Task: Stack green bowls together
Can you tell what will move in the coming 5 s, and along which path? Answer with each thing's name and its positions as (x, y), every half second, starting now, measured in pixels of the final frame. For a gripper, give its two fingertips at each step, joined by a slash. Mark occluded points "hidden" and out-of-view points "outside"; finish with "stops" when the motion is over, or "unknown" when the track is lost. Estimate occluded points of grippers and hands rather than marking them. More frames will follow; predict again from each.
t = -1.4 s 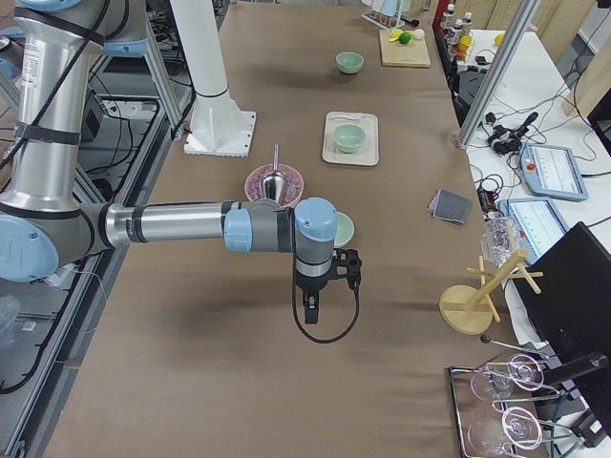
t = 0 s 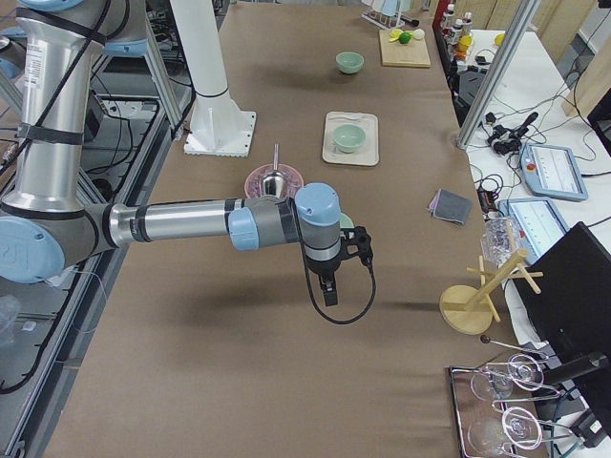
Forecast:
robot's left gripper: outside outside outside (345, 3)/(342, 7) (344, 21)/(344, 28) (348, 33)/(348, 42) (349, 46)/(347, 54) (349, 49)/(348, 56) stops
robot's right gripper: (324, 270)/(330, 301) (337, 246)/(348, 274) (337, 243)/(349, 271) (339, 239)/(346, 266) (339, 235)/(343, 262) stops

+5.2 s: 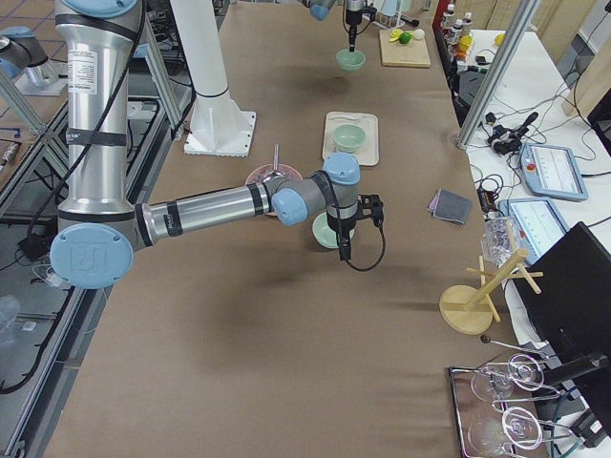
green bowl: (350, 60) (354, 70) (358, 79) (358, 97) (356, 113) (355, 124) (351, 130) (350, 132) stops
robot's left gripper: (350, 50)/(350, 51) (354, 57)/(354, 57) (353, 69)/(353, 69) (349, 87)/(349, 87) (347, 103)/(347, 104) (346, 114)/(346, 114) (342, 119)/(342, 119) (342, 121)/(342, 121) stops

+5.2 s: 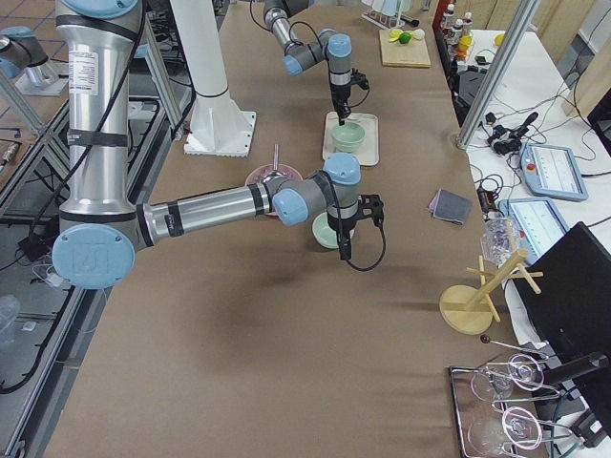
robot's left gripper: (339, 124)/(340, 124) (340, 124)/(340, 125) (338, 116)/(344, 123) (336, 92)/(340, 101) (341, 55)/(341, 63) (346, 27)/(342, 35) (345, 22)/(341, 29) stops
robot's right gripper: (340, 233)/(344, 258) (340, 233)/(344, 258) (340, 233)/(344, 258) (340, 233)/(344, 258) (338, 232)/(341, 257) (333, 227)/(335, 251) (333, 230)/(334, 251) (335, 240)/(336, 258) (336, 237)/(336, 250) (335, 238)/(336, 245) (336, 241)/(336, 241)

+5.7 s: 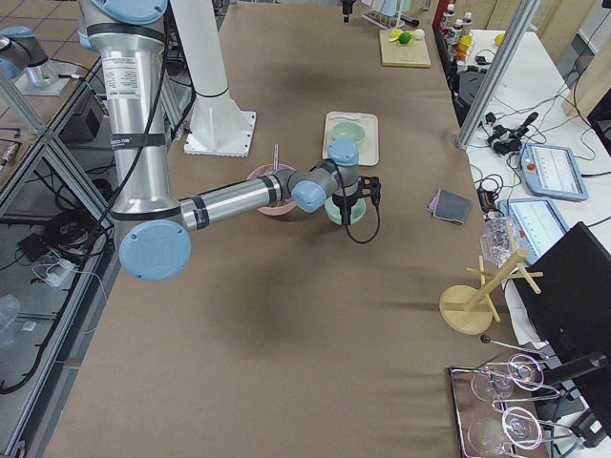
green bowl: (345, 207) (355, 180) (364, 154) (360, 141) (355, 128) (352, 126) (350, 129) stops
robot's left gripper: (348, 13)/(344, 21) outside outside stops
robot's right gripper: (346, 221)/(346, 222) (357, 196)/(357, 197) (362, 166)/(362, 167) (358, 142)/(358, 143) (350, 133)/(350, 134) (346, 134)/(346, 135) (345, 138)/(345, 139) stops

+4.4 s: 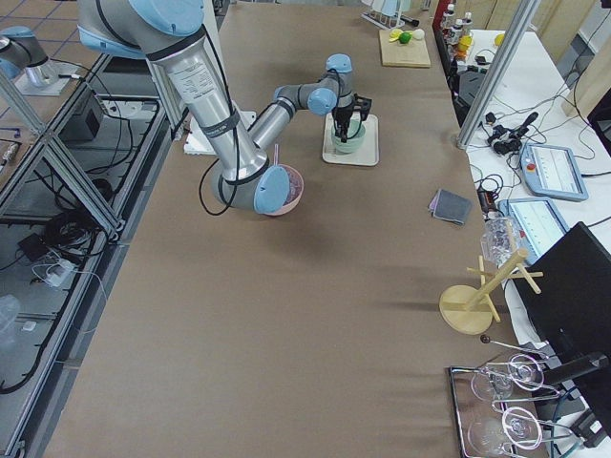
robot's right gripper: (344, 142)/(344, 142) (344, 142)/(343, 142) (343, 141)/(343, 142) (346, 138)/(344, 145) (346, 132)/(342, 148) (357, 139)/(353, 155) (371, 168)/(372, 188) (359, 218)/(364, 243) (334, 265)/(337, 295) (316, 281)/(319, 312) (315, 278)/(320, 310)

